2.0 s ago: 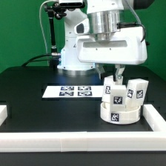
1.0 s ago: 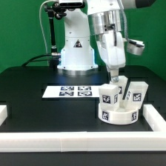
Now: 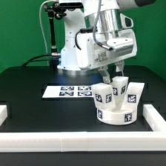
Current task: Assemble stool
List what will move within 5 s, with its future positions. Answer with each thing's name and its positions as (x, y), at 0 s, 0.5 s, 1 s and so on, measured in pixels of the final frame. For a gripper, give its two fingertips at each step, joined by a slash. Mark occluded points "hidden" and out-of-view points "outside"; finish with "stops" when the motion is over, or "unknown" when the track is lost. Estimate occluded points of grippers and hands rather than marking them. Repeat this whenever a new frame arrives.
round white stool seat: (117, 114) (116, 113) (111, 114) (110, 115) stops
white stool leg: (119, 91) (118, 91) (115, 92) (116, 93) stops
white stool leg: (103, 97) (100, 96) (96, 95) (95, 96) (97, 97) (98, 97) stops
white stool leg: (133, 97) (129, 97) (123, 98) (121, 100) stops
gripper: (118, 79)/(110, 82) (119, 79)/(109, 82) (119, 79)/(107, 81) (118, 82)/(100, 84) (112, 81)/(95, 82) (102, 83)/(97, 83) (95, 79)/(103, 77) (100, 77)/(116, 74) (101, 71)/(124, 68) (111, 64)/(137, 61) (110, 70)/(136, 67)

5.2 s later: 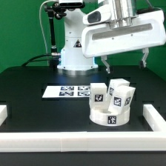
gripper: (113, 72)/(139, 68) (109, 74)/(134, 70) (105, 78)/(123, 77) (107, 75)/(126, 72) (110, 78)/(130, 74) (108, 83)/(128, 79) (109, 81)/(129, 78) (109, 82)/(129, 78) (109, 82)/(130, 79) (112, 82)/(125, 81) (112, 83)/(123, 81)

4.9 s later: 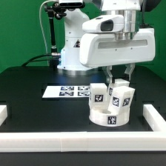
round white stool seat: (109, 115) (109, 116) (111, 115) (115, 114) (121, 114) (124, 113) (124, 112) stops
white stool leg: (117, 93) (116, 94) (119, 94) (123, 94) (129, 94) (134, 94) stops
white stool leg: (98, 97) (98, 98) (99, 96) (102, 95) (109, 93) (113, 92) (114, 92) (115, 91) stops
white stool leg: (121, 101) (121, 101) (121, 101) (121, 101) (123, 100) (123, 100) (120, 99) (117, 99) (117, 98) (115, 98) (114, 97)
gripper: (113, 82)/(124, 81) (111, 83)/(123, 81) (113, 83)/(126, 82) (117, 82)/(131, 82) (129, 82)/(141, 82) (130, 82)/(140, 83) (133, 81)/(139, 83) (134, 81)/(135, 83) (135, 81)/(132, 84) (137, 81)/(131, 84) (137, 81)/(131, 83)

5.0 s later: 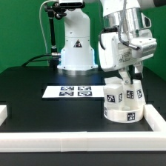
gripper: (137, 81)/(131, 83) (142, 71)/(130, 76) (139, 71)/(136, 74) (136, 71)/(148, 72) (131, 72)/(154, 71) (131, 73)/(159, 71) (133, 75)/(158, 72) (133, 78)/(152, 74) (131, 86)/(148, 81) (133, 87)/(145, 83) (132, 87)/(141, 84)

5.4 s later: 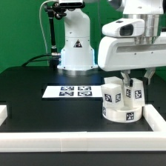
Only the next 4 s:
round white stool seat: (122, 111) (123, 111) (124, 111) (124, 111) (124, 112) (123, 108) stops
white stool leg: (134, 93) (137, 93) (138, 94) (139, 94) (140, 94) (143, 94) (141, 95) stops
white stool leg: (114, 90) (115, 90) (115, 90) (116, 90) (116, 90) (119, 86) (124, 87) (124, 88) (125, 87)
white stool leg: (112, 97) (114, 97) (115, 97) (115, 97) (115, 97) (117, 91) (112, 91) (111, 92) (113, 92)
gripper: (131, 86)/(143, 85) (132, 85)/(146, 85) (132, 85)/(146, 86) (132, 84)/(144, 87) (134, 84)/(143, 87) (140, 83)/(146, 86) (140, 84)/(140, 88) (140, 85)/(135, 88) (143, 85)/(137, 88)

